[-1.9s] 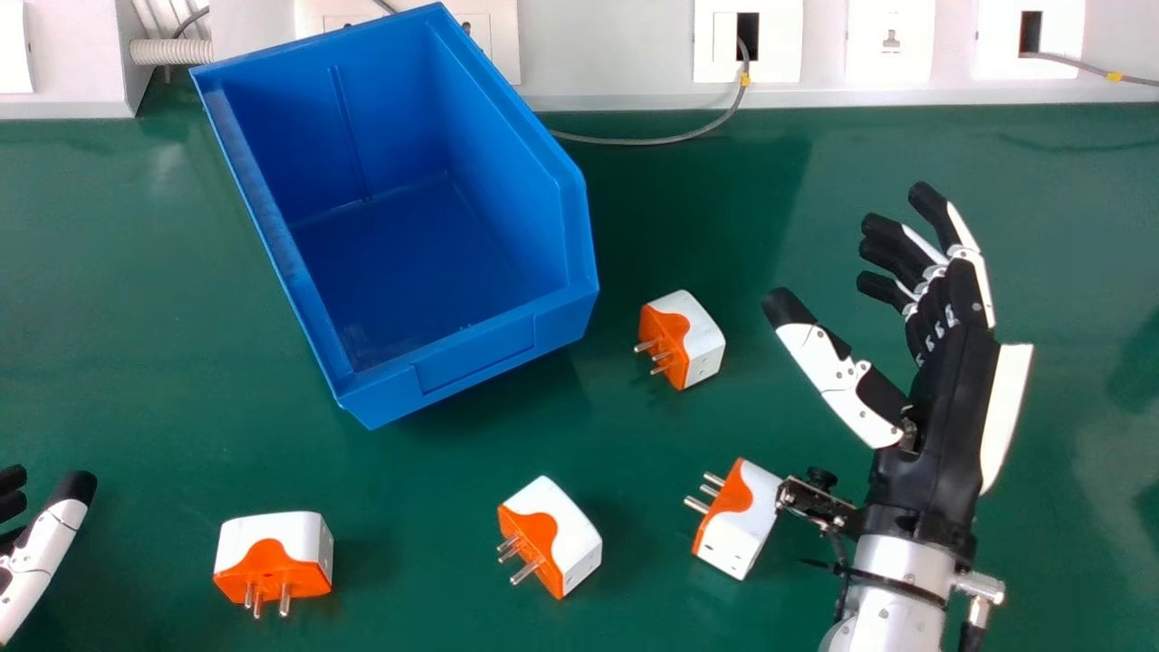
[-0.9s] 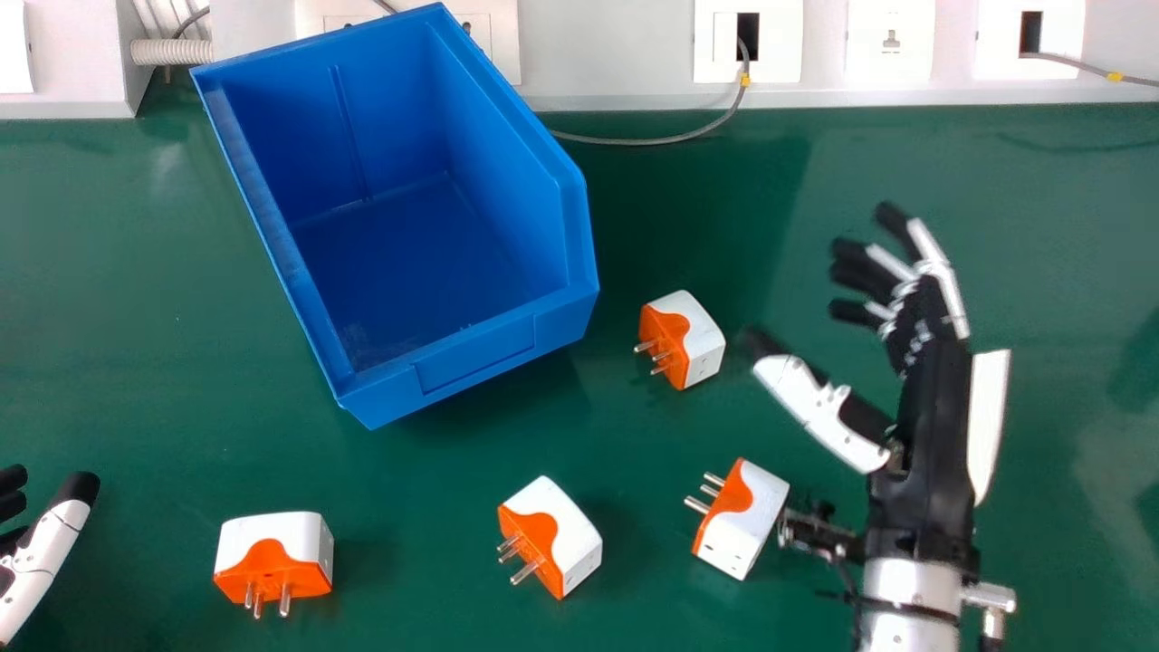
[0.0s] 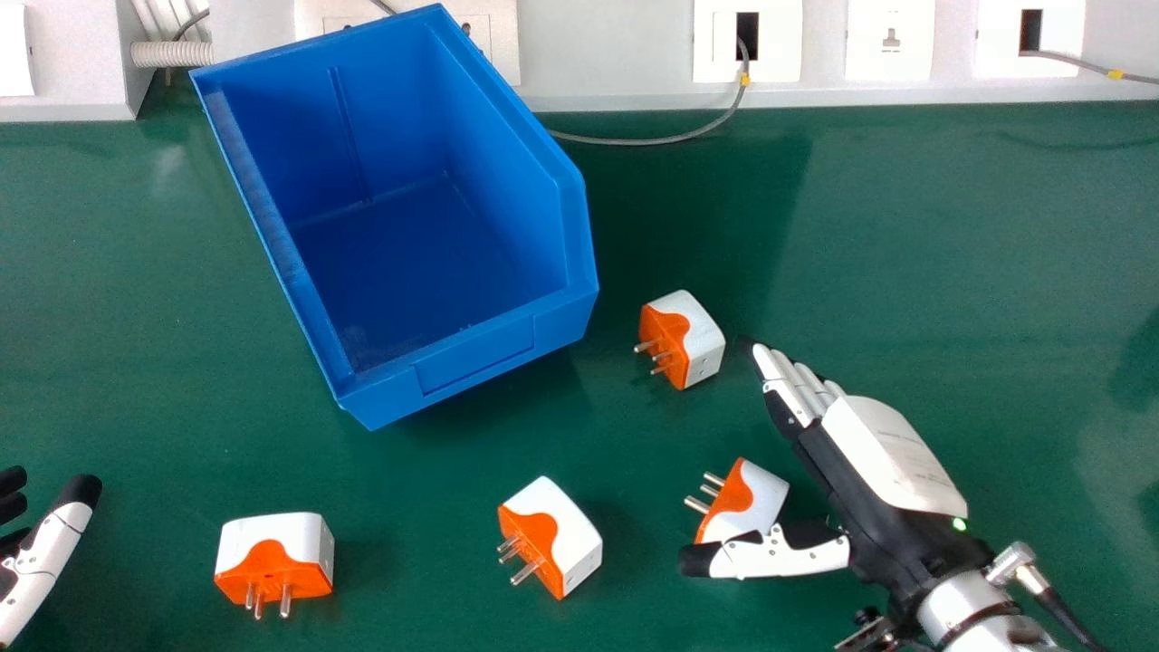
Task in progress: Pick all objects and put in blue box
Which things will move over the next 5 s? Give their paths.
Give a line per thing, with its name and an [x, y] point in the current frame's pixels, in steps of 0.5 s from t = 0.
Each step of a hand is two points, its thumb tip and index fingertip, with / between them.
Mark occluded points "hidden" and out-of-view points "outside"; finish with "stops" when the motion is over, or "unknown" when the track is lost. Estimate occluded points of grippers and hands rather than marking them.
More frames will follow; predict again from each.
orange and white plug adapter: [739, 518] [739, 518] [738, 493] [738, 484] [708, 479] [609, 426] [510, 357] [458, 307] [458, 251] [451, 208] [409, 222]
left robot hand: [89, 484]/[16, 476] [91, 487]/[18, 480] [93, 486]/[23, 479] [93, 486]/[25, 478] [92, 488]/[22, 480] [89, 485]/[18, 479] [85, 475]/[15, 471] [79, 464]/[10, 462] stops
right robot hand: [686, 561]/[742, 344] [697, 585]/[732, 371] [714, 557]/[735, 404] [725, 547]/[737, 429] [697, 548]/[707, 420] [603, 503]/[603, 360] [514, 433]/[492, 291] [478, 374]/[435, 249] [485, 314]/[436, 193] [474, 275]/[433, 150] [477, 260]/[416, 96]

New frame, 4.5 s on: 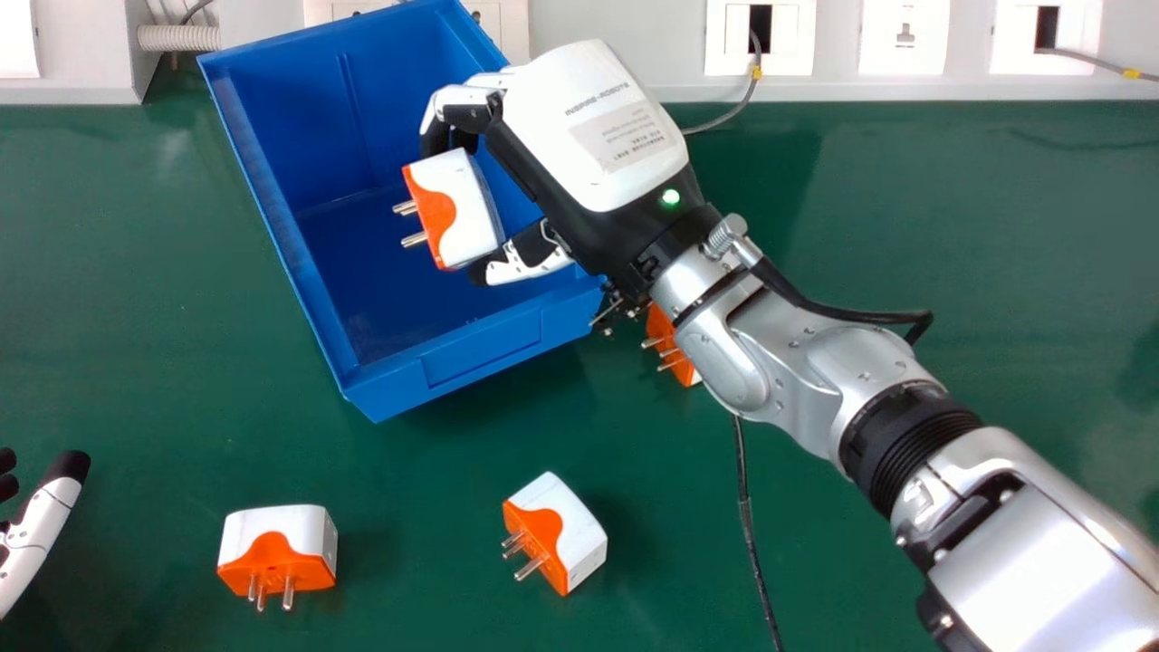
orange and white plug adapter: [451, 208] [409, 222] [368, 235] [352, 247] stops
orange and white plug adapter: [549, 536] [549, 536] [549, 536] [549, 536] [549, 536] [549, 536] [549, 536] [549, 536] [549, 536] [567, 526] [590, 514]
left robot hand: [76, 460]/[7, 458] [75, 459]/[7, 457] [73, 457]/[6, 457] [73, 461]/[5, 460] [75, 469]/[7, 466] [80, 474]/[12, 469] stops
right robot hand: [474, 275]/[433, 150] [477, 260]/[416, 96] [479, 245]/[400, 42] [474, 274]/[491, 13] [473, 383]/[601, 71] [524, 641]/[501, 377] [538, 648]/[473, 435] [539, 648]/[474, 446] [538, 638]/[483, 465] [548, 619]/[514, 466] [562, 599]/[549, 462]

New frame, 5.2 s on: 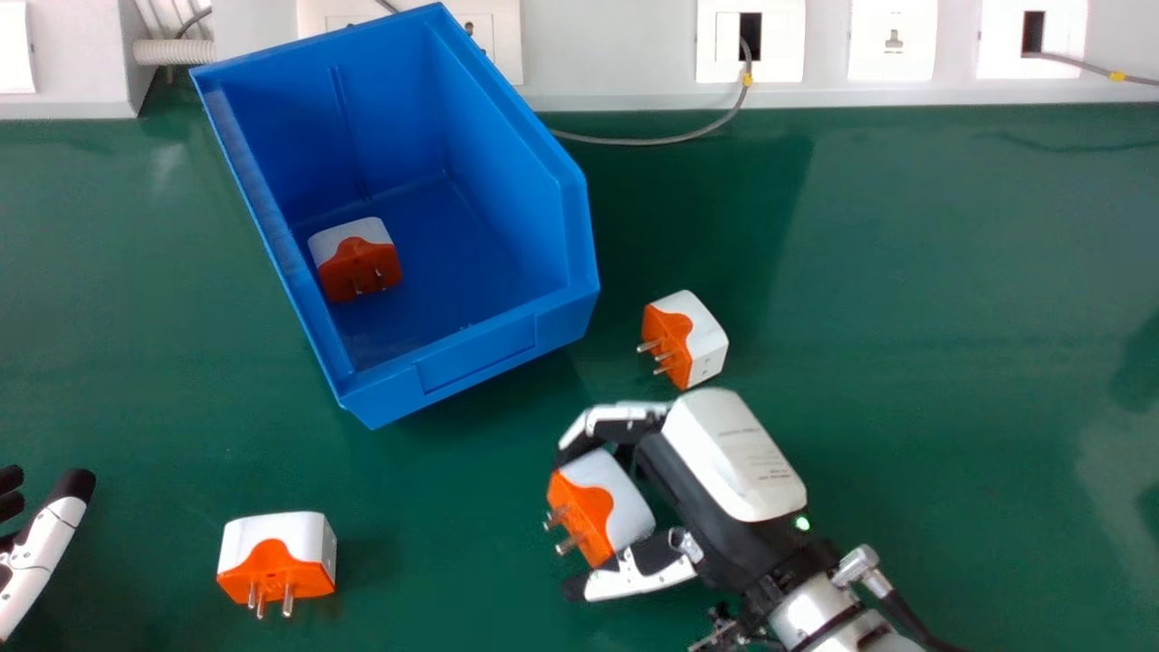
orange and white plug adapter: [599, 509] [538, 372] [502, 226] [498, 188] [482, 230] [498, 245] [496, 247] [469, 230] [447, 217] stops
left robot hand: [81, 478]/[14, 475] [83, 475]/[16, 471] [81, 469]/[13, 467] [76, 462]/[9, 460] [74, 456]/[7, 456] [75, 455]/[8, 455] [76, 457]/[9, 456] [77, 462]/[10, 460] [79, 466]/[11, 464] stops
right robot hand: [567, 590]/[563, 460] [491, 461]/[495, 317] [455, 317]/[451, 168] [474, 279]/[455, 145] [471, 315]/[440, 188] [482, 288]/[432, 134] [501, 279]/[483, 90] [533, 298]/[622, 60] [566, 324]/[726, 54] [604, 380]/[691, 145] [645, 422]/[654, 213]

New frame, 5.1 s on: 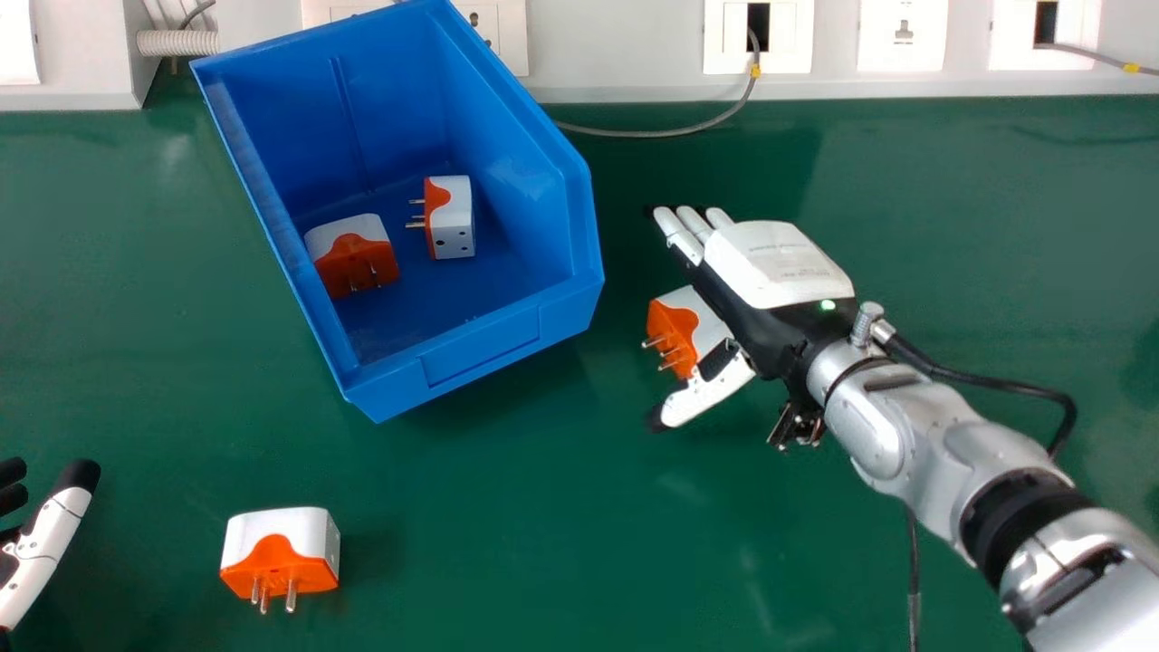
orange and white plug adapter: [447, 217] [447, 217] [447, 217] [447, 217] [447, 217] [447, 217] [447, 217] [447, 217] hidden [447, 217] [429, 182]
orange and white plug adapter: [681, 339] [688, 345] [688, 354] [647, 374] [561, 431] [534, 444] [440, 333] [430, 255] [443, 225] [457, 186] [426, 247]
right robot hand: [652, 420]/[648, 210] [695, 403]/[667, 271] [710, 400]/[673, 302] [677, 421]/[628, 320] [604, 482]/[528, 378] [583, 502]/[494, 388] [473, 402]/[403, 268] [454, 315]/[405, 193] [470, 284]/[416, 168] [481, 245]/[432, 129] [487, 241]/[404, 8]

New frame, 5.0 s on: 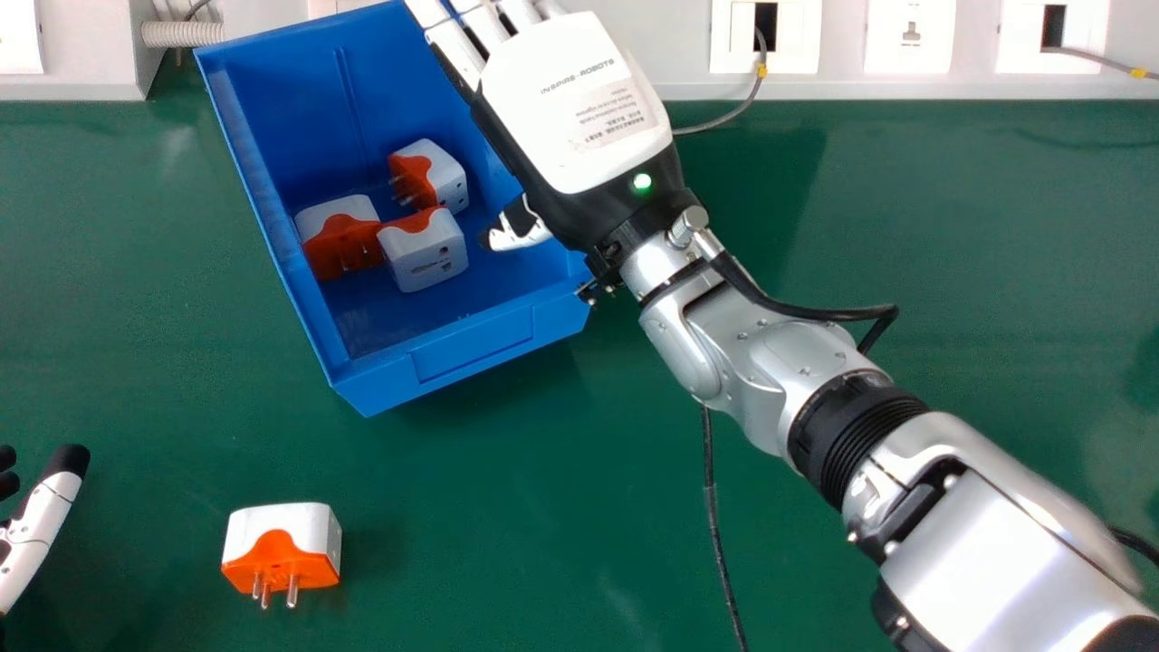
orange and white plug adapter: [275, 558] [275, 558] [275, 558] [275, 558] [275, 558] [275, 558] [278, 561] [289, 577] [296, 581] [296, 583] [294, 616]
right robot hand: [487, 241]/[402, 0] [380, 376]/[420, 75] [358, 604]/[353, 243] [389, 648]/[239, 380] [286, 649]/[172, 341] [342, 650]/[207, 420] [392, 648]/[254, 499] [388, 639]/[268, 529] [388, 627]/[280, 535] [386, 629]/[280, 537] [378, 641]/[267, 581]

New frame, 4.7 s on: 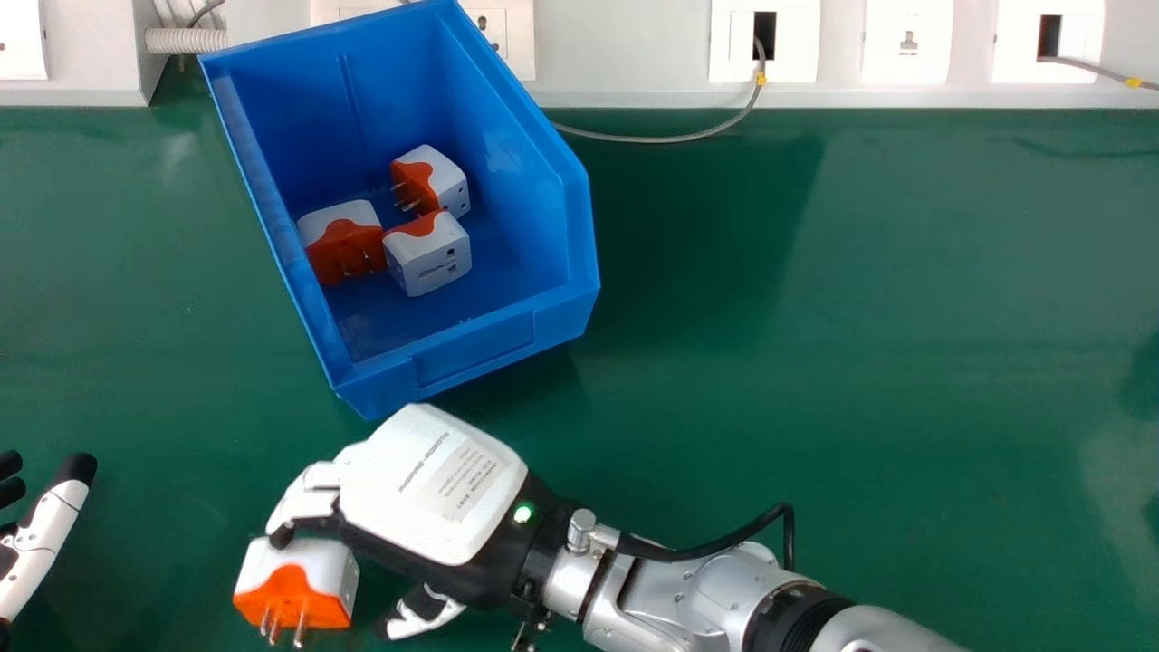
orange and white plug adapter: [295, 585] [294, 636] hidden hidden hidden hidden hidden [322, 648] [294, 567] [292, 485] [327, 376]
right robot hand: [384, 632]/[279, 540] [373, 647]/[259, 609] [369, 650]/[233, 630] [366, 650]/[205, 639] [363, 650]/[178, 648] [362, 650]/[191, 650] [362, 650]/[215, 650] [362, 650]/[239, 650] [315, 629]/[221, 558] [301, 559]/[210, 468] [319, 454]/[250, 344]

